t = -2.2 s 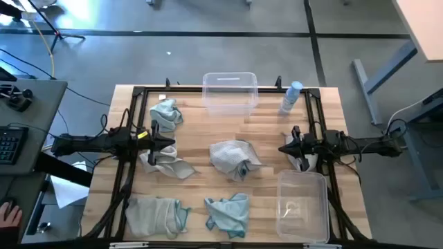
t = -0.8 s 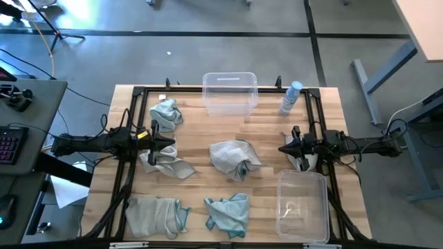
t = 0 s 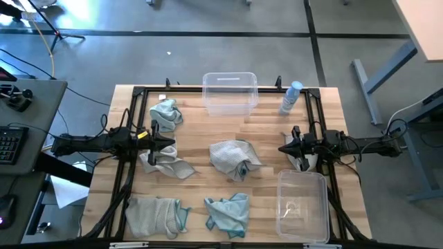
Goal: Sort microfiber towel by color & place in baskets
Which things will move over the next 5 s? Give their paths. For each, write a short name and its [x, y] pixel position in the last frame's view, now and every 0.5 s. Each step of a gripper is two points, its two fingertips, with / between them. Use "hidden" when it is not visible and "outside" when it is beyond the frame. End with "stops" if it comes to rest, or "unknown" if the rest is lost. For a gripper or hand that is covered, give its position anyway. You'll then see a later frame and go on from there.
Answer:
small grey towel: [301, 151] [301, 151] [301, 151] [301, 151] [301, 151] [301, 151] [301, 151] [301, 151] [302, 152] [294, 146] [284, 138]
robot's right gripper: [278, 150]/[278, 150] [278, 150]/[278, 150] [278, 150]/[278, 150] [278, 150]/[278, 150] [278, 140]/[278, 140] [285, 125]/[285, 125] [300, 124]/[300, 124] [297, 136]/[303, 134] [295, 151]/[303, 148] [302, 154]/[304, 153] [298, 131]/[298, 131]

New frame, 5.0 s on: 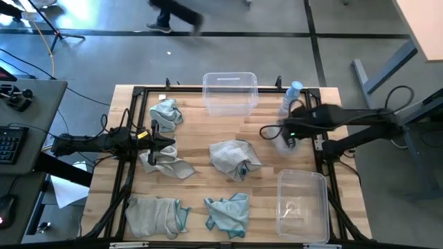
small grey towel: [284, 138] [285, 144] [286, 150] [291, 166] [298, 190] [305, 214] [299, 215] stops
robot's right gripper: [298, 131]/[298, 131] [298, 118]/[298, 118] [300, 130]/[300, 130] [316, 160]/[316, 160] [328, 195]/[328, 195] [319, 205]/[319, 205] [303, 207]/[303, 207] [303, 205]/[303, 203] [307, 206]/[308, 200] [295, 180]/[296, 178] [277, 148]/[277, 148]

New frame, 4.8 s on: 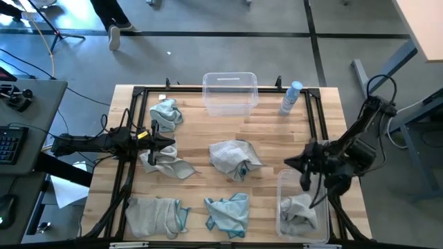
robot's left gripper: [175, 142]/[175, 142] [175, 142]/[175, 142] [172, 134]/[172, 134] [176, 120]/[176, 120] [175, 117]/[175, 117] [170, 109]/[171, 109] [159, 101]/[164, 102] [150, 105]/[155, 106] [149, 109]/[154, 111] [153, 114]/[157, 116] [151, 114]/[154, 116]
robot's right gripper: [284, 161]/[284, 161] [257, 143]/[257, 143] [255, 132]/[255, 132] [262, 137]/[262, 137] [276, 134]/[276, 134] [277, 135]/[277, 135] [278, 131]/[278, 131] [278, 128]/[278, 128] stops

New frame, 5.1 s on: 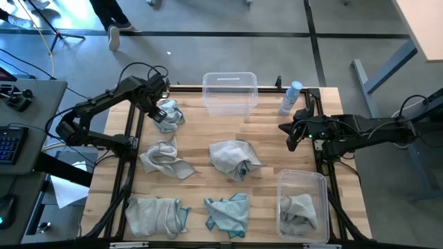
light blue towel: [168, 116] [168, 116] [168, 116] [176, 104] [183, 91] [208, 78] [223, 84] [236, 95] [234, 97] stops
robot's left gripper: [149, 112]/[153, 115] [153, 111]/[157, 114] [153, 115]/[154, 115] [153, 98]/[153, 98] [158, 68]/[158, 68] [202, 49]/[202, 49] [225, 63]/[225, 63] [233, 78]/[233, 78] [232, 82]/[236, 85] [223, 87]/[224, 87] [225, 107]/[225, 107]

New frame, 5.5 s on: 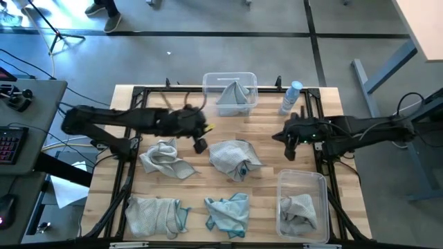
large grey waffle towel: [235, 158] [235, 158] [235, 158] [235, 158] [233, 159] [238, 148] [249, 144] [263, 143] [305, 150] [318, 154] [324, 181]
robot's left gripper: [211, 128]/[211, 128] [192, 137]/[192, 137] [185, 142]/[185, 142] stops
robot's right gripper: [272, 138]/[272, 138] [256, 146]/[256, 146] [258, 162]/[259, 159] [256, 169]/[258, 163] [250, 166]/[251, 166] [245, 138]/[245, 138] [257, 110]/[257, 110] [288, 118]/[288, 118] [328, 130]/[328, 130] [358, 136]/[358, 136] [354, 160]/[354, 160]

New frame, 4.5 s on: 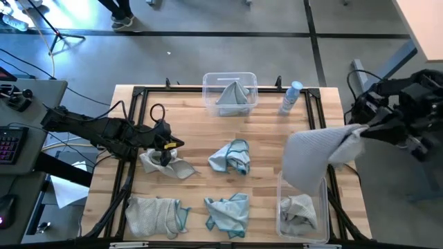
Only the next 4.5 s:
large grey waffle towel: [318, 154] [324, 181] [308, 195] [301, 201] stops
robot's left gripper: [184, 144]/[184, 144] [184, 144]/[184, 144] [186, 146]/[186, 146] [187, 146]/[187, 146] [187, 146]/[187, 146] [187, 146]/[187, 146] [187, 146]/[187, 146] [187, 146]/[187, 146] [188, 146]/[188, 146] [195, 150]/[195, 150]
robot's right gripper: [358, 136]/[358, 136] [354, 160]/[354, 160] [332, 198]/[332, 198] [307, 202]/[307, 202] [297, 203]/[297, 203] [297, 204]/[297, 204] [299, 197]/[300, 197] [299, 196]/[301, 188] [281, 160]/[281, 159] [272, 156]/[272, 156]

